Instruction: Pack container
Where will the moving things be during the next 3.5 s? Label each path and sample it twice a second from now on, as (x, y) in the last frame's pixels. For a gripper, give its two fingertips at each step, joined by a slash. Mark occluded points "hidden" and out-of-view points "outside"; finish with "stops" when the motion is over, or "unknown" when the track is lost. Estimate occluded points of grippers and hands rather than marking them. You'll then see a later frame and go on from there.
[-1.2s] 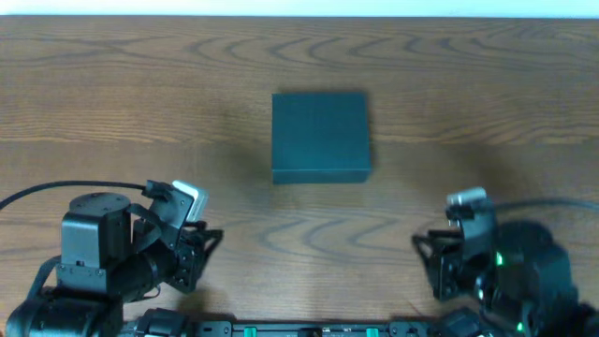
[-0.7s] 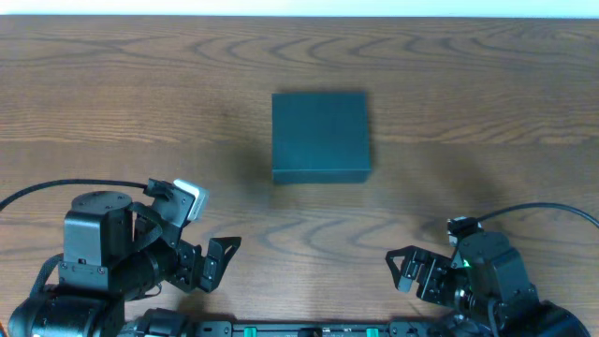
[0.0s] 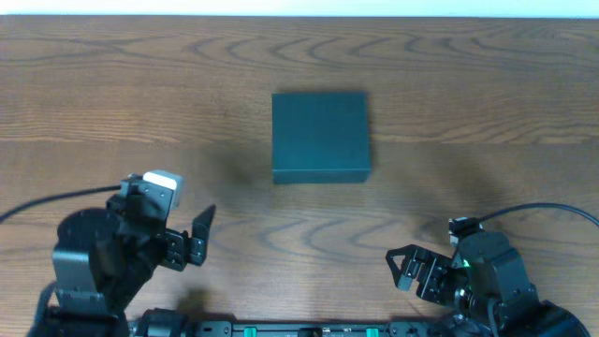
left gripper: (214, 205)/(137, 190) (197, 208)/(126, 208) (197, 210)/(131, 218) stops
right gripper: (387, 255)/(395, 250) (387, 255)/(395, 250) (387, 255)/(395, 250) (387, 255)/(395, 250) (390, 243)/(430, 240) (392, 234)/(461, 231) (382, 239)/(450, 230) (381, 240)/(449, 230)

